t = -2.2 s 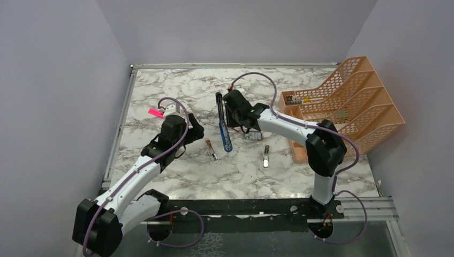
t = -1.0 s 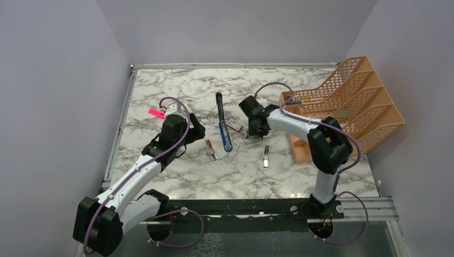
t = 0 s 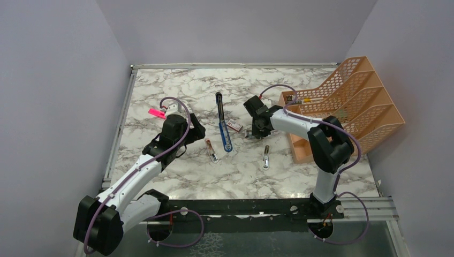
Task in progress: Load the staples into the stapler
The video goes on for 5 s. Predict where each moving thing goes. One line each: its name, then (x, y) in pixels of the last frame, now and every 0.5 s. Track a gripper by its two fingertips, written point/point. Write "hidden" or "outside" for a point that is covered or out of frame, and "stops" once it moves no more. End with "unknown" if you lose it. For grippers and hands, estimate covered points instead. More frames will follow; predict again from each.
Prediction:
robot's right gripper: (257, 134)/(260, 135) (259, 132)/(262, 132) (266, 132)/(269, 132) (266, 153)/(269, 153) (265, 160)/(269, 160) (264, 159)/(268, 160) (264, 159)/(268, 160) (265, 159)/(268, 159) (265, 160)/(268, 160) (263, 159)/(270, 160) (253, 128)/(258, 128)

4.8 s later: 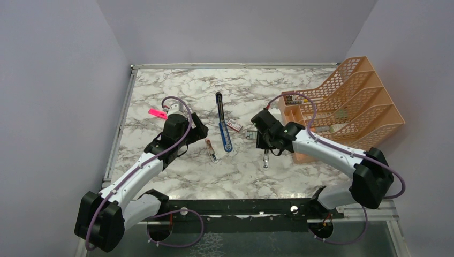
robot's right gripper: (258, 144)/(264, 144) (251, 129)/(257, 129) (248, 130)/(254, 129) (249, 131)/(254, 131) (249, 132)/(251, 132) (249, 130)/(251, 130) (250, 128)/(251, 128) (250, 129)/(252, 129) (255, 127)/(258, 127) (258, 128)/(262, 128) (255, 136)/(259, 135)

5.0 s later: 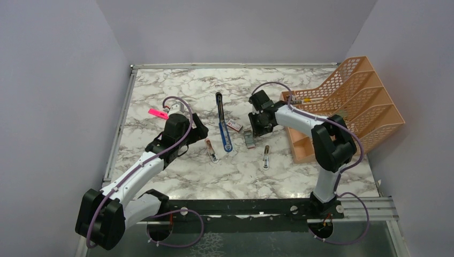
robot's right gripper: (255, 136)/(259, 135) (248, 134)/(253, 132) (246, 135)/(250, 134) (246, 135)/(250, 134) (247, 136)/(250, 136) (249, 135)/(252, 135) (250, 132)/(252, 131) (238, 156)/(240, 155) (239, 165)/(242, 163) (233, 158)/(239, 154) (237, 160)/(243, 157)

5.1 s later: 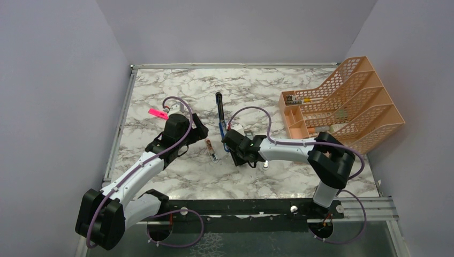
robot's left gripper: (191, 134)/(207, 129) (191, 134)/(207, 129) (192, 134)/(207, 129) (192, 134)/(207, 129) (192, 135)/(207, 130) (191, 135)/(206, 129) (191, 136)/(207, 130) (191, 136)/(207, 130) (191, 136)/(207, 130) (189, 134)/(205, 128) (176, 130)/(193, 122)
robot's right gripper: (237, 161)/(243, 158) (241, 164)/(247, 162) (242, 166)/(247, 165) (242, 166)/(246, 165) (241, 164)/(243, 163) (233, 158)/(239, 156) (239, 165)/(245, 162) (240, 163)/(243, 162) (241, 163)/(243, 162) (234, 156)/(236, 155) (215, 154)/(218, 153)

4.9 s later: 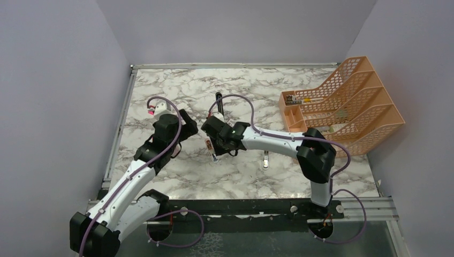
robot's left gripper: (178, 129)/(195, 122) (174, 131)/(190, 123) (174, 131)/(190, 122) (174, 131)/(190, 122) (174, 131)/(190, 122) (174, 131)/(190, 122) (174, 131)/(190, 123) (175, 131)/(191, 123) (180, 134)/(191, 128) (186, 139)/(192, 136) (194, 147)/(198, 145)
robot's right gripper: (217, 152)/(220, 151) (212, 153)/(214, 152) (210, 151)/(212, 150) (210, 152)/(213, 151) (211, 153)/(213, 152) (211, 153)/(214, 152) (211, 154)/(215, 152) (212, 153)/(217, 151) (199, 143)/(212, 138) (203, 142)/(213, 138) (207, 139)/(211, 137)

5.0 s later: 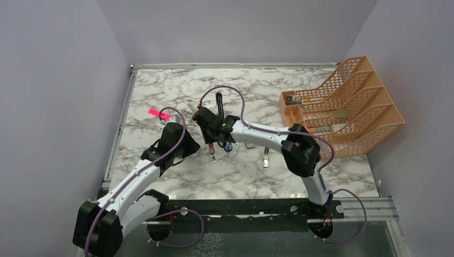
robot's left gripper: (196, 148)/(200, 146) (209, 158)/(211, 157) (212, 159)/(213, 159) (212, 160)/(213, 159) (212, 159)/(213, 159) (206, 157)/(207, 156) (201, 153)/(203, 151) (201, 144)/(210, 139) (206, 144)/(215, 138) (212, 143)/(219, 139) (217, 143)/(221, 141)
robot's right gripper: (207, 139)/(211, 137) (207, 139)/(211, 137) (210, 141)/(213, 140) (211, 152)/(215, 150) (213, 157)/(217, 155) (213, 158)/(216, 156) (210, 154)/(219, 151) (218, 107)/(234, 105) (209, 93)/(223, 89) (213, 96)/(221, 93) (217, 99)/(222, 97)

